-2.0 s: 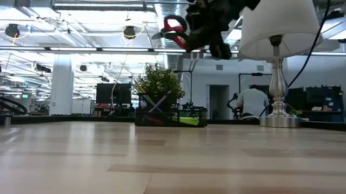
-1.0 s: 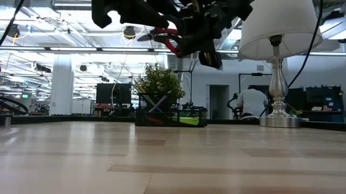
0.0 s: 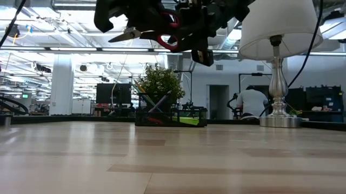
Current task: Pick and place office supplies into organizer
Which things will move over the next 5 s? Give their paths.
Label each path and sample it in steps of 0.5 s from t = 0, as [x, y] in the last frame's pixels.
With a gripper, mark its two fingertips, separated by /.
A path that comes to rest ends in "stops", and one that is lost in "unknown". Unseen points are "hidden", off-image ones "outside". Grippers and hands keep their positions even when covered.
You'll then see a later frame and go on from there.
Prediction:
red and black scissors: [148, 33] [130, 15] hidden [93, 4] [122, 21] [159, 46] [172, 66] [169, 82] [166, 95] [164, 97] [163, 98]
robot's left gripper: [176, 33]/[175, 34] [169, 36]/[169, 36] outside outside outside [178, 24]/[178, 23] [180, 52]/[180, 52] [182, 76]/[182, 76] [183, 80]/[184, 79] [189, 50]/[191, 48] outside
robot's right gripper: [170, 41]/[171, 48] [170, 18]/[173, 30] outside/[197, 4] outside outside/[179, 11] [174, 6]/[180, 16] [196, 23]/[202, 32] [196, 24]/[202, 33] [196, 24]/[202, 34] [198, 22]/[204, 32] [204, 8]/[209, 19]

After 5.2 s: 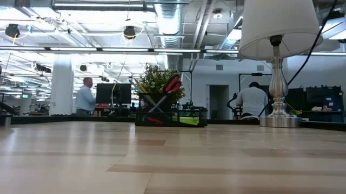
robot's left gripper: outside outside [87, 12]/[81, 2] [89, 12]/[81, 2] [93, 30]/[86, 22] [98, 62]/[96, 57] [98, 66]/[97, 62] stops
robot's right gripper: outside outside [238, 25]/[237, 29] [258, 25]/[254, 30] [267, 35]/[263, 40] [269, 60]/[265, 65] [270, 66]/[266, 70] stops

